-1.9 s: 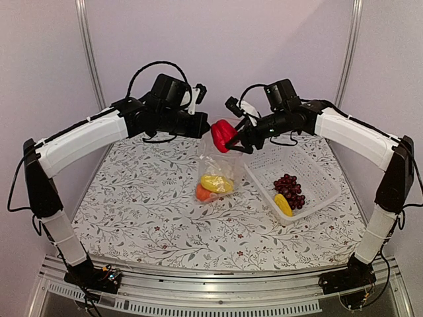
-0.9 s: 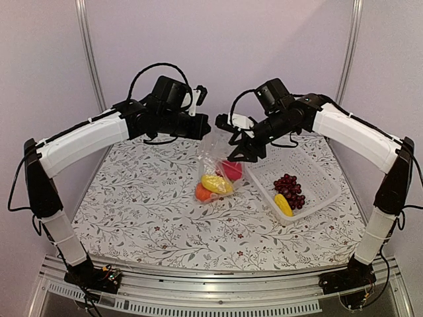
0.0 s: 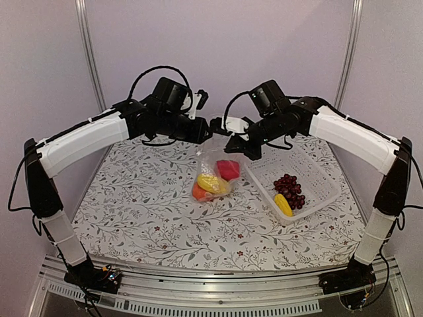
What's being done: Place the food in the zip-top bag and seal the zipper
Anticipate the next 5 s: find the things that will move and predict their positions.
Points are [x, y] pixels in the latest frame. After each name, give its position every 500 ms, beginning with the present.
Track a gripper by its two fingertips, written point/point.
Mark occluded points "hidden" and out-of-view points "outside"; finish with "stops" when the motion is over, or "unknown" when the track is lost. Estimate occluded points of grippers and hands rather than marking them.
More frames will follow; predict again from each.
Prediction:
red bell pepper: [227, 170] [223, 175] [225, 176] stops
robot's left gripper: [207, 134]/[211, 135] [206, 129]/[206, 129] [207, 131]/[207, 131] [206, 131]/[206, 131] [206, 131]/[206, 131] [205, 135]/[205, 135] stops
robot's right gripper: [226, 151]/[226, 151] [224, 147]/[224, 145] [225, 151]/[227, 137] [255, 135]/[259, 121] [277, 159]/[279, 147] [276, 180]/[275, 170] [274, 192]/[272, 183] [272, 188]/[271, 180] [276, 190]/[274, 181] [284, 187]/[283, 180] [285, 175]/[286, 166]

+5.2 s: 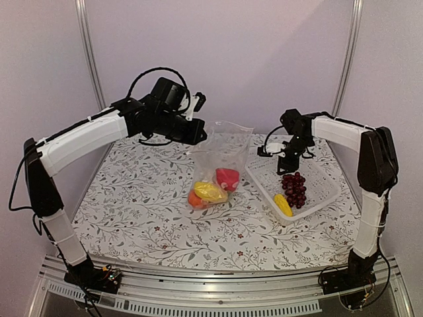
bunch of dark red grapes: [294, 189] [294, 189] [294, 189] [292, 185] [283, 151] [288, 105] [279, 70] [249, 85] [239, 106] [234, 121] [229, 166]
robot's right gripper: [279, 174]/[280, 166] [277, 182]/[278, 174] [279, 182]/[279, 182] [279, 169]/[279, 169] [278, 131]/[278, 131] [287, 66]/[287, 66] [270, 34]/[270, 34] [244, 52]/[244, 52] [233, 74]/[233, 74] [229, 96]/[229, 96] [220, 120]/[221, 117]

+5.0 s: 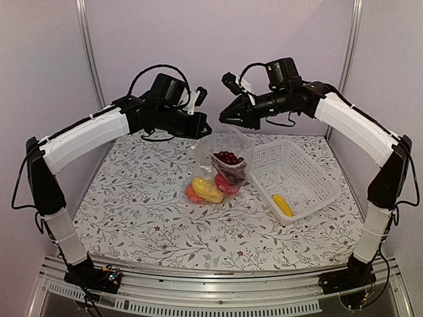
bunch of dark red grapes: [229, 166] [229, 168] [229, 169] [229, 170] [220, 170] [210, 171] [207, 173] [207, 173] [207, 173] [207, 174] [206, 176]
yellow oval fruit: [208, 190] [208, 190] [208, 190] [208, 191] [204, 191] [199, 193] stops
orange toy food: [195, 193] [195, 193] [195, 193] [195, 193] [194, 195] [191, 198] stops
robot's left gripper: [210, 132]/[210, 132] [209, 132]/[209, 132] [209, 134]/[209, 134] [209, 134]/[209, 134] [202, 136]/[203, 136] [199, 129]/[199, 129] [199, 130]/[199, 130] [200, 130]/[200, 130] [200, 130]/[200, 130] [201, 132]/[201, 132] [201, 135]/[201, 135]
robot's right gripper: [220, 120]/[221, 117] [225, 172]/[224, 155] [225, 165]/[224, 146] [227, 183]/[225, 167] [221, 161]/[221, 161] [217, 155]/[217, 154] [224, 150]/[226, 131] [275, 140]/[280, 128] [285, 180]/[292, 171] [283, 198]/[290, 191] [279, 207]/[286, 202]

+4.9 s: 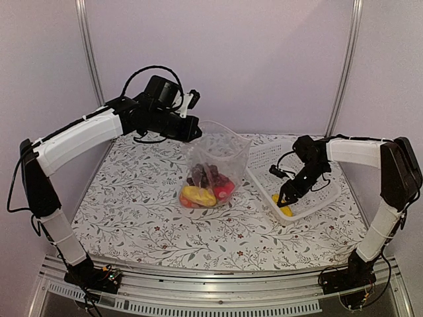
yellow corn cob: [282, 205] [282, 203] [285, 177] [283, 137] [270, 113] [243, 108] [220, 137] [224, 167] [226, 172] stops
robot's left gripper: [201, 135]/[201, 135] [201, 136]/[201, 136] [201, 137]/[201, 137] [201, 136]/[201, 136] [201, 135]/[201, 135] [202, 133]/[202, 133] [202, 133]/[202, 133] [202, 133]/[202, 133] [202, 133]/[202, 133] [202, 134]/[202, 134] [190, 131]/[197, 132]
robot's right gripper: [279, 205]/[287, 200] [280, 209]/[285, 206] [285, 182]/[290, 179] [282, 139]/[287, 135] [268, 118]/[271, 112] [237, 119]/[237, 108] [221, 144]/[221, 131] [221, 153]/[220, 133] [214, 159]/[213, 139] [211, 166]/[212, 151] [206, 157]/[206, 157]

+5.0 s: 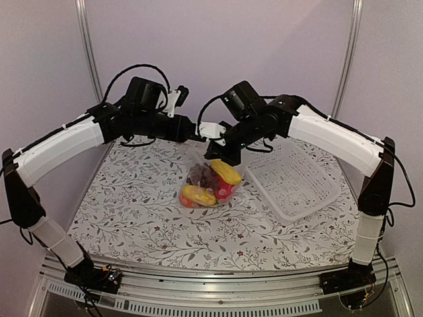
red bell pepper: [221, 188] [223, 189] [224, 193] [225, 193] [225, 192] [223, 193] [219, 194] [217, 197] [216, 199] stops
bunch of dark red grapes: [204, 177] [204, 177] [205, 180] [205, 180] [206, 180] [204, 181] [199, 182] [196, 185] [195, 188] stops
yellow corn cob: [226, 172] [225, 169] [228, 173] [229, 174] [229, 173] [228, 174] [225, 176] [222, 178] [222, 180] stops
yellow oval fruit: [199, 195] [196, 194] [197, 197] [198, 198] [198, 198] [196, 198] [191, 199] [188, 203] [187, 206] stops
orange toy food: [190, 199] [189, 201] [190, 204] [190, 205] [190, 205] [188, 205] [184, 205] [180, 209] [178, 212] stops
robot's left gripper: [190, 131]/[197, 132] [160, 144]/[171, 152] [169, 146]/[178, 153] [184, 141]/[188, 147] [185, 138]/[186, 140] [188, 139]/[188, 139] [185, 138]/[185, 138] [185, 144]/[185, 144] [186, 147]/[186, 147] stops
robot's right gripper: [206, 157]/[206, 157] [207, 151]/[207, 151] [209, 152]/[209, 152] [212, 148]/[212, 148] [215, 146]/[215, 146] [215, 146]/[215, 146] [207, 130]/[211, 113] [191, 140]/[192, 123] [186, 146]/[186, 134] [184, 147]/[184, 138] [184, 145]/[184, 143]

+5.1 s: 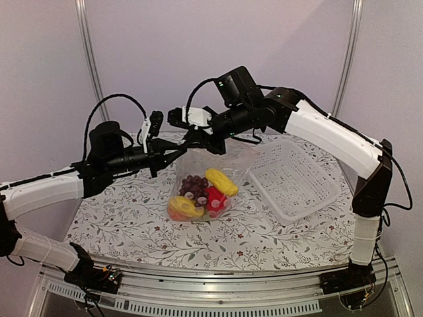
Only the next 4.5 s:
clear zip-top bag: [210, 178] [209, 178] [207, 179] [204, 180] [203, 180] [203, 181] [201, 176] [199, 168] [197, 164] [198, 168]
red bell pepper: [215, 200] [214, 200] [213, 200] [212, 200] [210, 201] [208, 202] [207, 192] [204, 174] [203, 164] [205, 167]
bunch of dark red grapes: [194, 189] [194, 189] [192, 189] [191, 189] [190, 190] [189, 190] [188, 182] [187, 167] [187, 158] [187, 160]
yellow corn cob: [221, 182] [221, 182] [220, 182] [219, 182] [218, 183] [217, 185] [215, 180] [211, 171] [207, 169] [203, 180]
yellow oval fruit: [186, 206] [186, 206] [185, 207] [184, 207] [182, 206] [182, 206] [180, 197] [178, 180] [176, 169] [176, 168]
orange toy food: [177, 212] [177, 212] [176, 212] [176, 212] [175, 211] [174, 211] [174, 198] [174, 175] [173, 160] [173, 159]
robot's left gripper: [187, 149]/[187, 149] [184, 149]/[184, 149] [179, 150]/[179, 150] [176, 150]/[176, 150] [174, 150]/[174, 150] [172, 150]/[172, 150] [173, 145]/[173, 145] [171, 113]/[171, 113] [151, 129]/[157, 137] [110, 94]/[130, 97]
robot's right gripper: [184, 145]/[184, 143] [189, 145]/[189, 143] [207, 150]/[207, 148] [230, 153]/[230, 151] [245, 157]/[246, 155] [250, 161]/[251, 159] [252, 155]/[252, 153] [241, 119]/[242, 118] [250, 160]/[252, 147] [310, 102]/[327, 97]

